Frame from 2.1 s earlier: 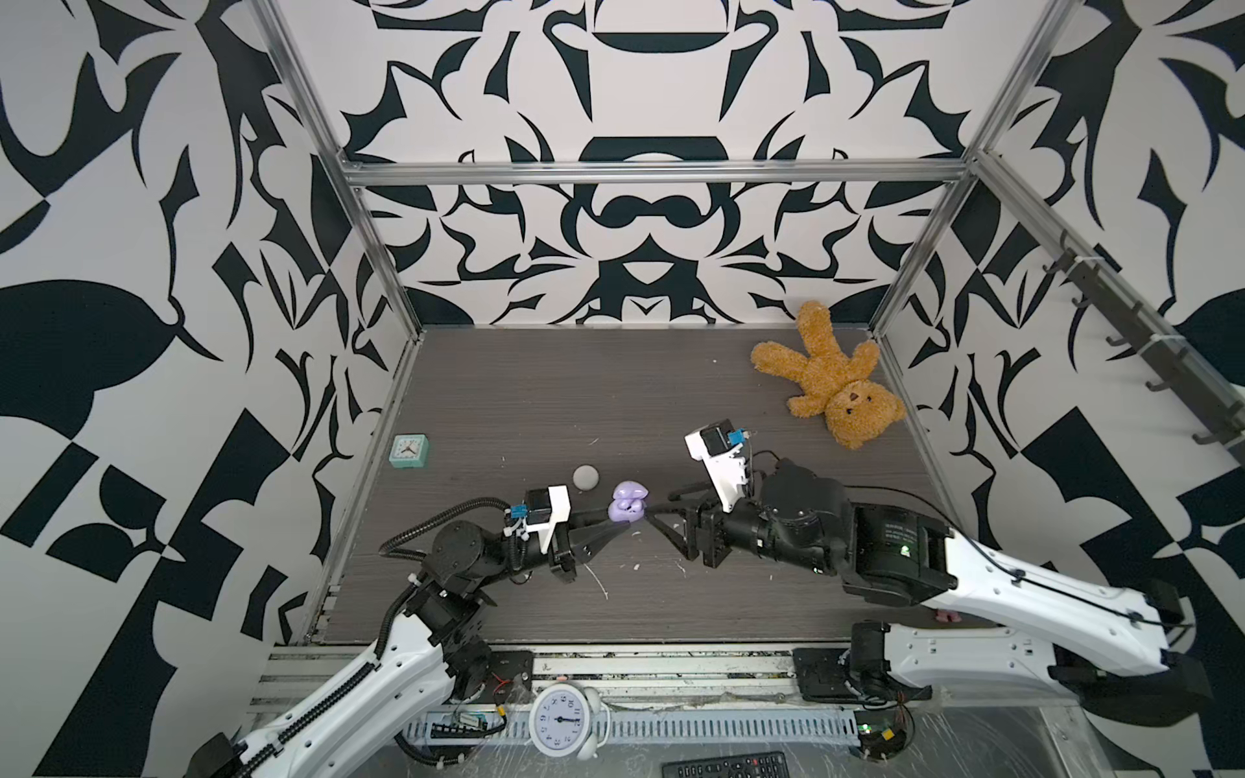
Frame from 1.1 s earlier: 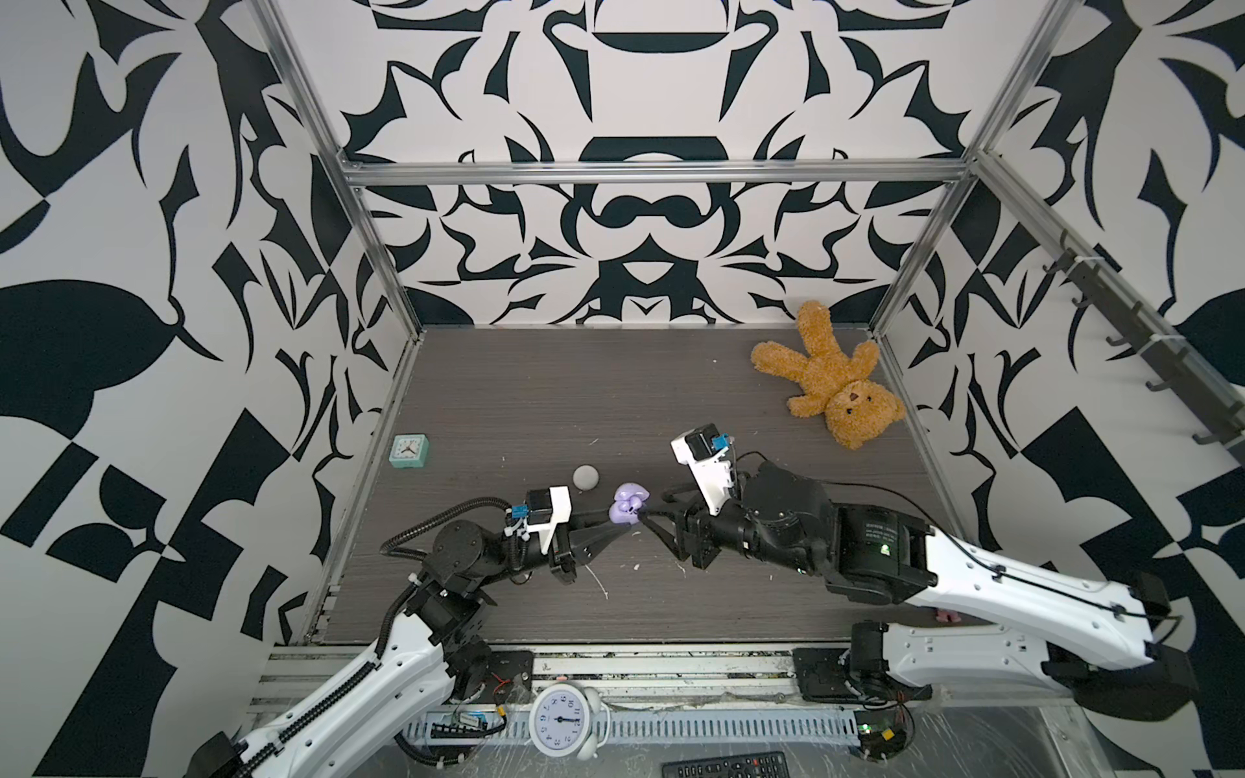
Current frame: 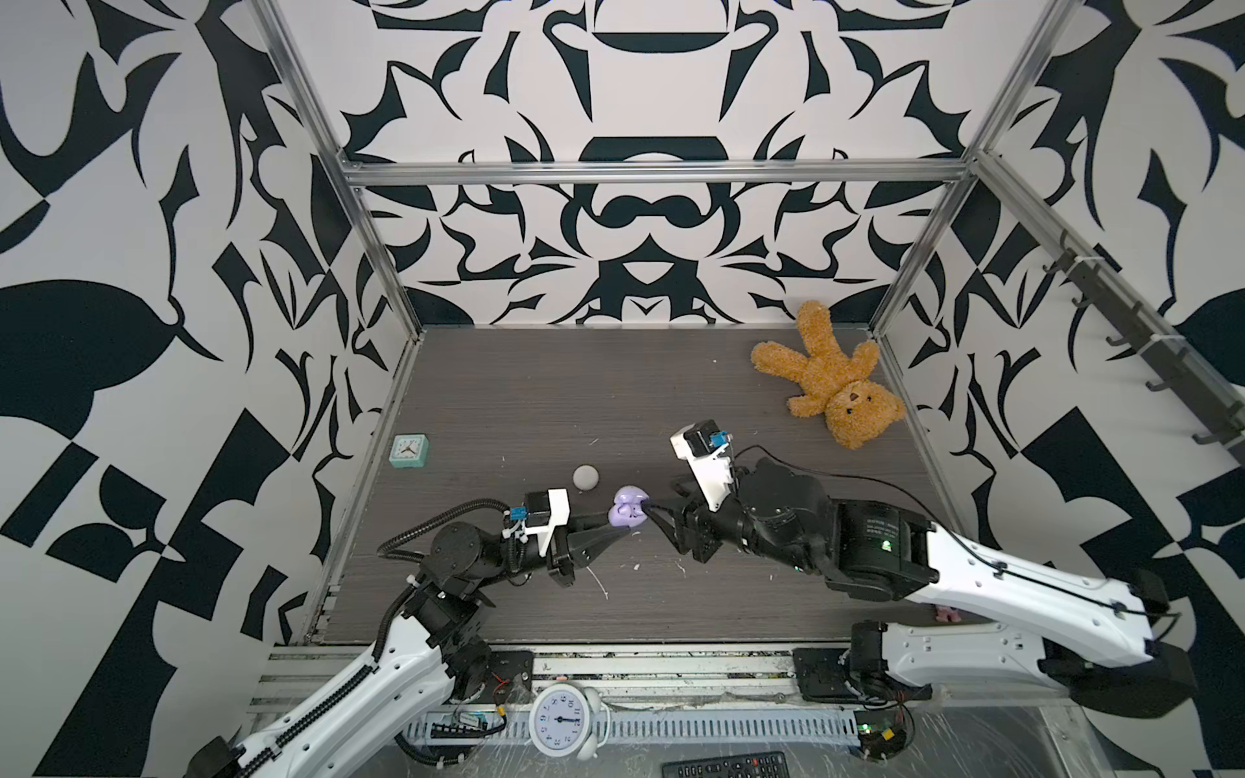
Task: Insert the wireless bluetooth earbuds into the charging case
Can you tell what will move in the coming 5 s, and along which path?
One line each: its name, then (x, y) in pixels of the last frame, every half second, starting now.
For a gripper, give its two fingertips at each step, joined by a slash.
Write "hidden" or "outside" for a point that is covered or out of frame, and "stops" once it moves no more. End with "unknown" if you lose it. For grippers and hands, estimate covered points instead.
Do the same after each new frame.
robot's right gripper: (643, 504)/(669, 482) (718, 474)/(755, 465) (713, 537)/(739, 530) (716, 537)/(739, 530) (719, 537)/(741, 531) (725, 544)/(742, 540) (726, 545)/(738, 542) (726, 546)/(736, 544) (730, 550)/(739, 548) (722, 538)/(731, 537) (718, 524)/(726, 524)

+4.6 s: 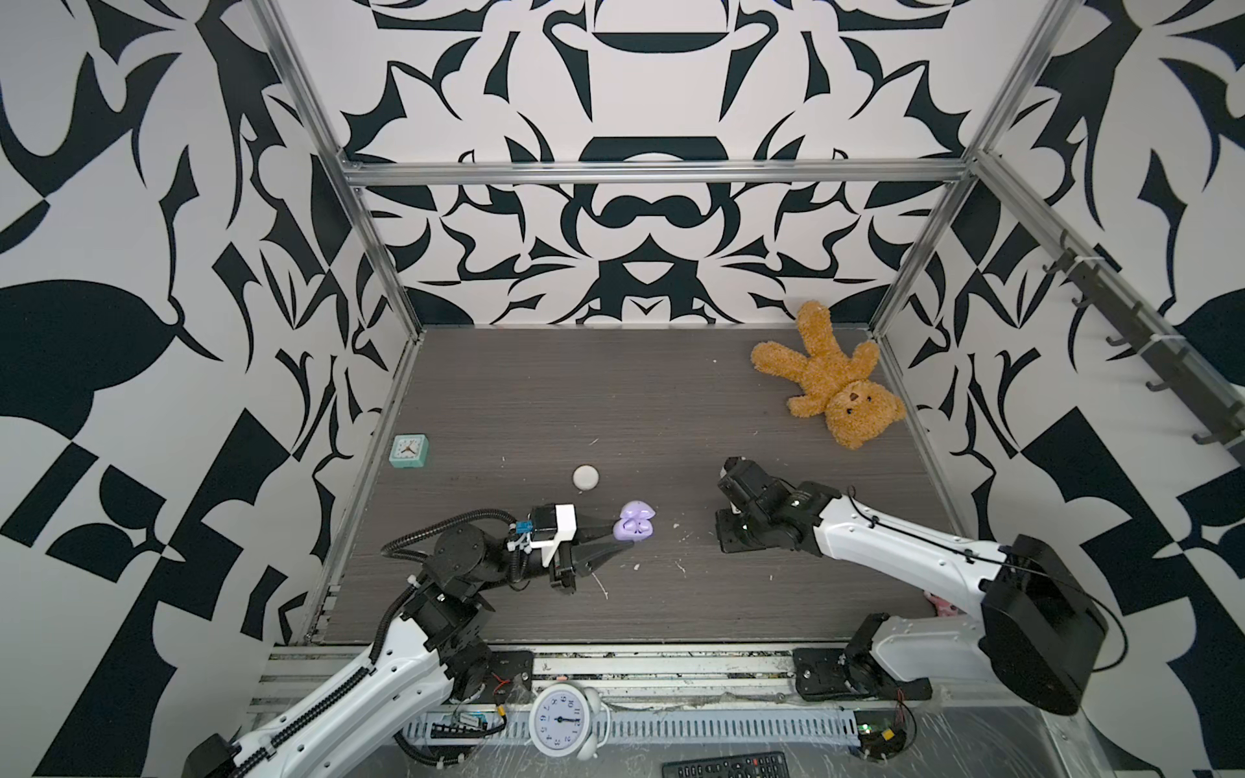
purple charging case: (634, 521) (638, 520) (641, 517) (645, 509) (644, 496) (641, 489) stops
purple earbud: (640, 525) (644, 524) (647, 520) (650, 513) (648, 503) (645, 496) (644, 493) stops
purple earbud: hidden hidden (712, 484) (698, 467) (670, 474) (659, 475) (657, 467) (649, 470) stops
robot's left gripper: (631, 526)/(633, 541) (634, 526)/(636, 541) (636, 522)/(639, 536) (640, 517)/(644, 530) (640, 505)/(644, 518) (639, 494)/(642, 506) stops
robot's right gripper: (721, 535)/(731, 534) (717, 519)/(725, 518) (712, 498)/(720, 496) (698, 470)/(703, 467) (659, 487)/(662, 482) (656, 481)/(660, 476) (654, 474)/(658, 469) (644, 480)/(648, 474) stops

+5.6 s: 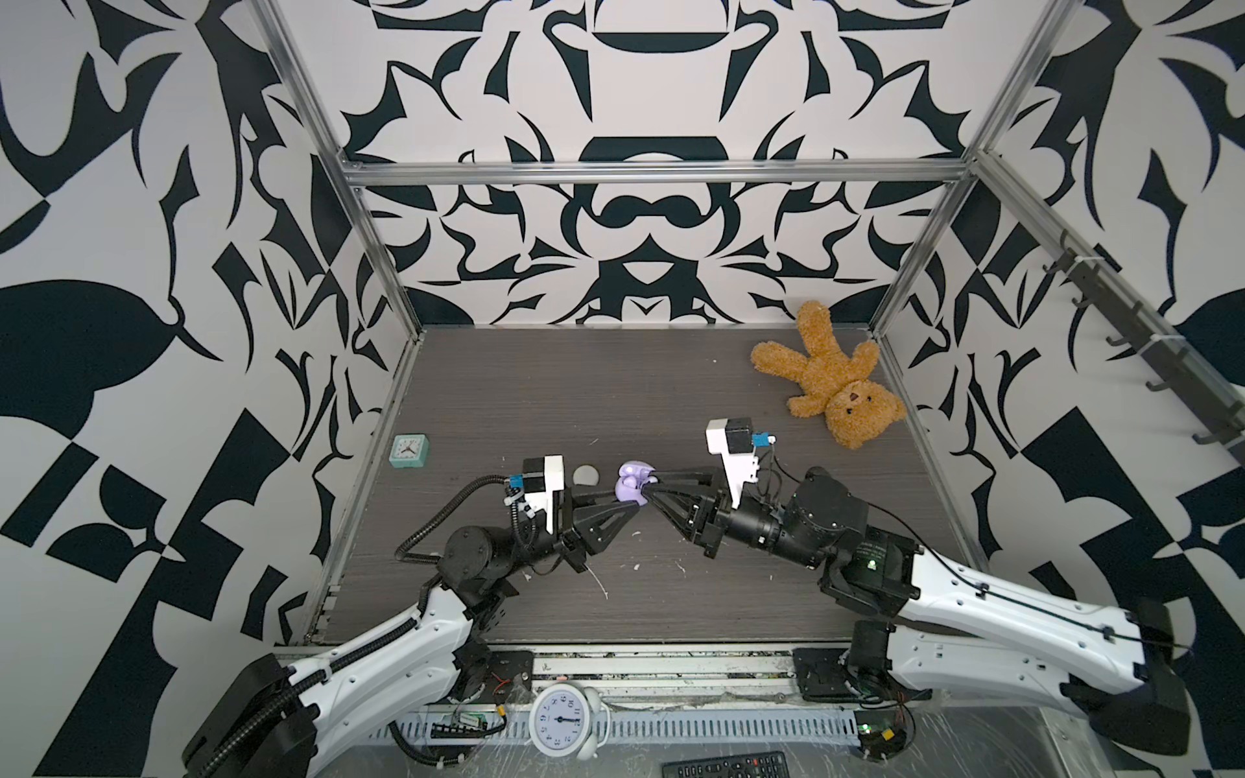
robot's right gripper: (642, 490)/(648, 479) (642, 495)/(651, 478) (646, 504)/(658, 485) (655, 507)/(670, 481) (643, 496)/(651, 480) (644, 493)/(651, 480) (648, 491)/(662, 473) (633, 509)/(655, 466) (626, 507)/(641, 474) (653, 521)/(652, 486) (711, 426)/(752, 418)

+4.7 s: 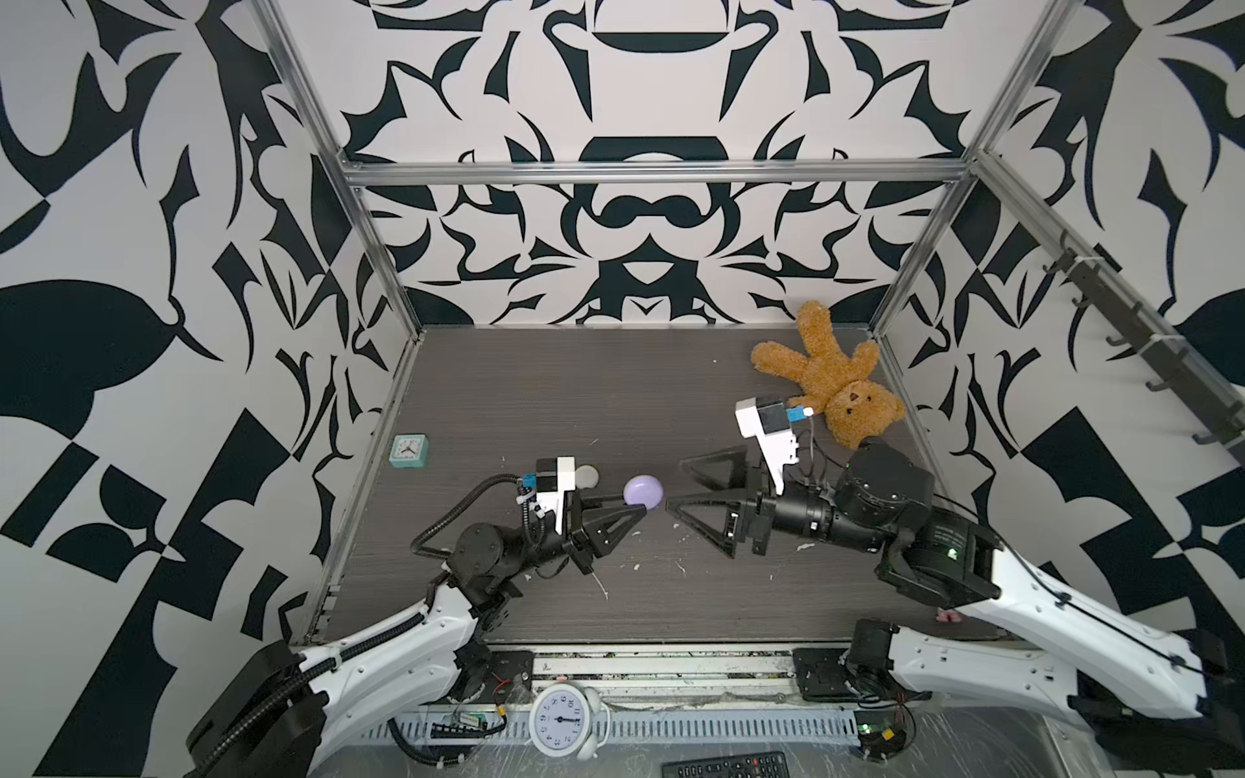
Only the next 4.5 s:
robot's left gripper: (641, 494)/(644, 505) (644, 478)/(651, 478) (637, 480)/(645, 476) (631, 495)/(639, 490) (629, 500)/(643, 492) (613, 506)/(655, 486) (519, 432)/(572, 423) (469, 448)/(519, 446) (476, 441)/(523, 441) (476, 437)/(524, 437)
robot's right gripper: (668, 499)/(680, 464) (718, 428)/(761, 429) (710, 450)/(753, 451) (710, 458)/(753, 460) (714, 459)/(757, 461) (729, 456)/(777, 459) (803, 445)/(860, 454) (798, 450)/(850, 454) stops

